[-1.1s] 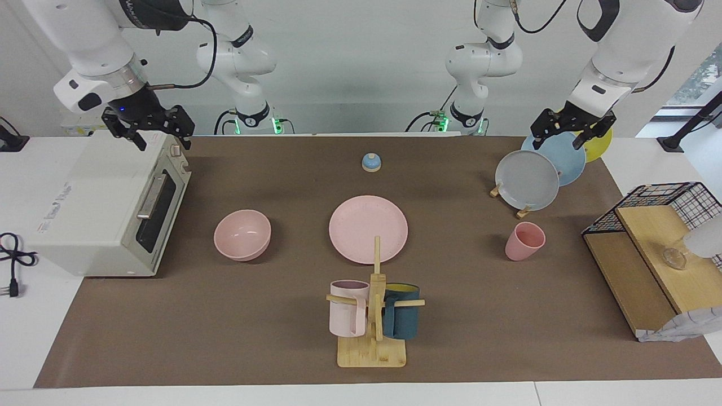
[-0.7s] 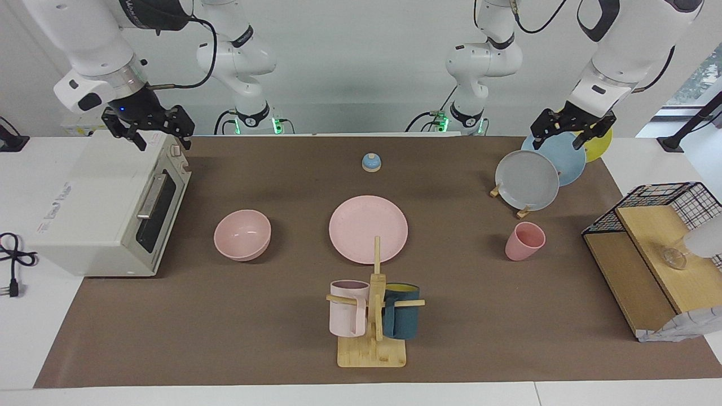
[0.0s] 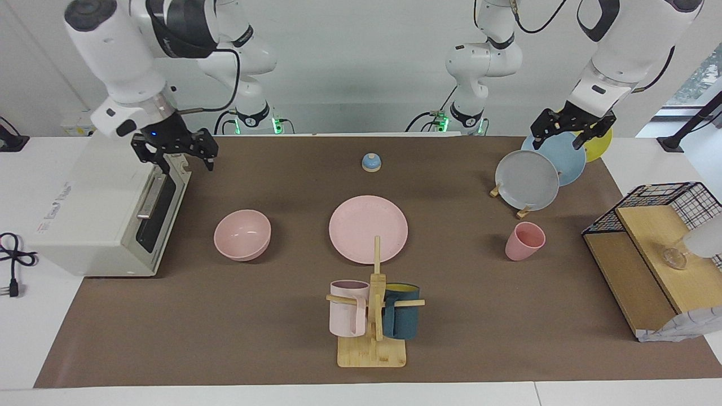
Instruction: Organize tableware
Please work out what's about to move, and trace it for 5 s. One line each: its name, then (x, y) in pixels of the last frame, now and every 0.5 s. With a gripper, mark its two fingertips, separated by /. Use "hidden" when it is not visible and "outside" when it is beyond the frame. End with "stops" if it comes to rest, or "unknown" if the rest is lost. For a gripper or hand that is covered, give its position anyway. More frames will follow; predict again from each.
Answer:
pink bowl: (243, 235) (243, 235) (243, 235) (244, 234) (270, 231) (335, 225) (360, 220) (368, 219) stops
pink handleless cup: (525, 241) (525, 241) (525, 241) (525, 241) (525, 241) (525, 241) (525, 241) (525, 241) (525, 241) (519, 237) (463, 207)
robot's left gripper: (538, 147)/(575, 147) (538, 147)/(575, 147) (538, 147)/(575, 147) (538, 147)/(575, 147) (539, 149)/(576, 148) (526, 209)/(560, 206) (515, 240)/(546, 236) (504, 242)/(534, 236) (503, 245)/(520, 242) (513, 238)/(514, 238) (452, 204)/(453, 203)
robot's right gripper: (168, 170)/(208, 168) (237, 233)/(272, 229) (255, 239)/(286, 237) (265, 237)/(276, 237) (301, 227)/(302, 227) (373, 226)/(375, 226) (390, 224)/(391, 224) (376, 226)/(393, 228) (297, 195)/(336, 200) (198, 163)/(238, 166) (172, 160)/(212, 162)

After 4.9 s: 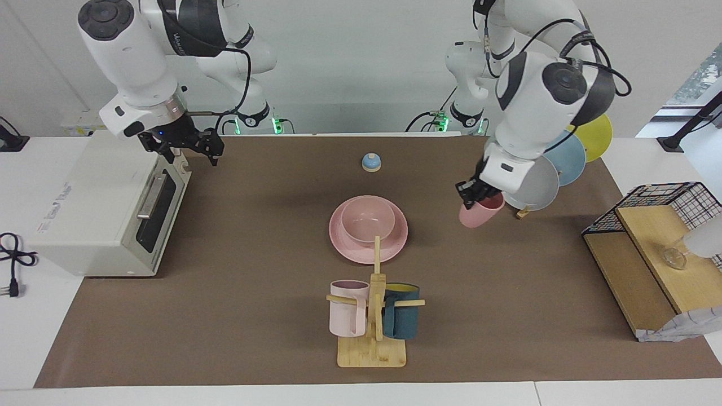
pink handleless cup: (481, 210) (395, 195) (373, 204) (370, 210) stops
robot's left gripper: (474, 209)/(475, 209) (381, 196)/(383, 195) (360, 207)/(361, 207) (356, 215)/(358, 215) (356, 219)/(357, 219) (353, 220)/(357, 219) (381, 209)/(408, 197) (495, 172)/(528, 163) (528, 151)/(562, 148) (531, 142)/(567, 138) (528, 137)/(563, 134)
robot's right gripper: (173, 160)/(213, 163) (164, 162)/(202, 163) (158, 163)/(196, 164) (152, 165)/(190, 167) (139, 163)/(176, 166) (148, 161)/(186, 162) stops

